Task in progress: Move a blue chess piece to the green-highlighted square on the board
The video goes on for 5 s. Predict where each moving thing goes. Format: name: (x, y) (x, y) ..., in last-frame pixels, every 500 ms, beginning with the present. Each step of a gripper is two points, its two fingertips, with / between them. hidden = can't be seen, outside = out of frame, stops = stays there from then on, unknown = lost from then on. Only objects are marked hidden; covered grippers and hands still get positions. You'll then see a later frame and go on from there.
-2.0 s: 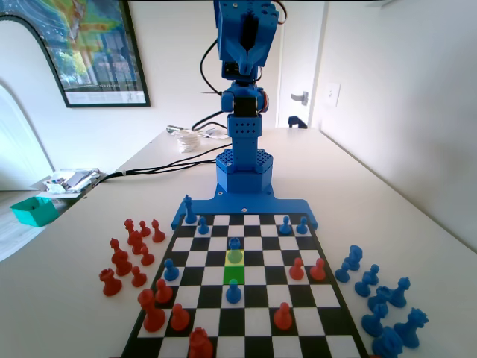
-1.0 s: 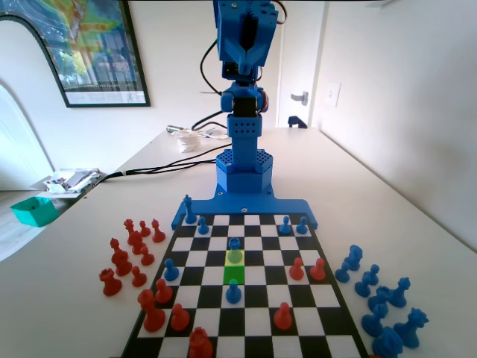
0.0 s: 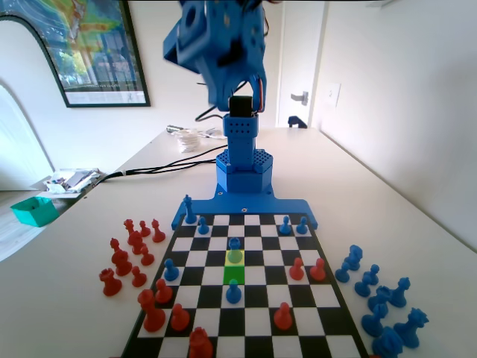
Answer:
gripper: (211, 126)/(211, 126) (207, 210)/(213, 207) (209, 248)/(219, 242) (232, 254)/(243, 245) (236, 256)/(246, 247) (238, 262)/(248, 252) (236, 264)/(246, 254) (234, 267)/(244, 257) (231, 272)/(241, 262) (232, 275)/(238, 269) (233, 270)/(236, 267)

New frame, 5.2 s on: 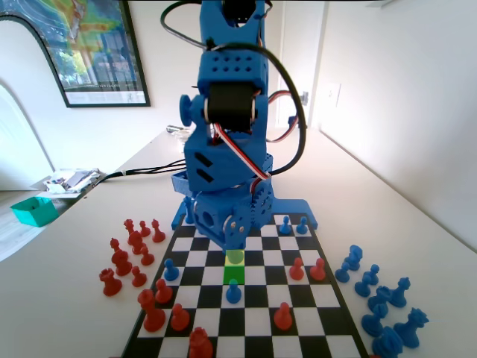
blue chess rook: (235, 252) (234, 261) (234, 267) stops
gripper: (231, 273)/(235, 269) (231, 279)/(235, 276) (229, 291)/(234, 287) (229, 300)/(237, 293) (229, 293)/(241, 281) (228, 271)/(240, 259) (238, 190)/(238, 190) (241, 101)/(241, 101) (235, 99)/(235, 99) (233, 100)/(233, 100) (238, 92)/(238, 92)

